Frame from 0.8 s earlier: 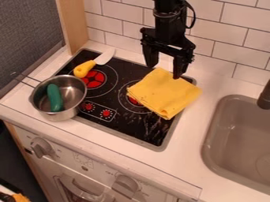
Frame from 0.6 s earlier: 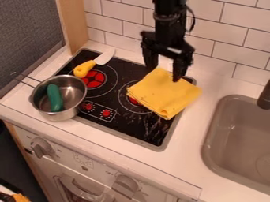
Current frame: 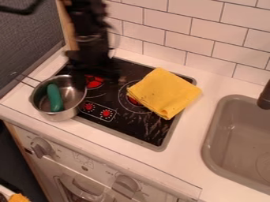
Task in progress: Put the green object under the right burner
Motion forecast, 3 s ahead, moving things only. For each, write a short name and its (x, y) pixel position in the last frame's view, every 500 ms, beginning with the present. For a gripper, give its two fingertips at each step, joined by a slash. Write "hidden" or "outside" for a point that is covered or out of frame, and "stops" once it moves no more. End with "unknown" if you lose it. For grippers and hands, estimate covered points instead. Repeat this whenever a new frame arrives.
green toy cucumber: (55, 98) (55, 98) (55, 98) (60, 92) (81, 97) (119, 114) (125, 115)
black robot gripper: (81, 89)/(110, 93) (48, 95)/(78, 101) (37, 104)/(67, 105) (48, 98)/(70, 101) (73, 103)/(89, 107) (109, 119)/(125, 126) (112, 119)/(129, 127)

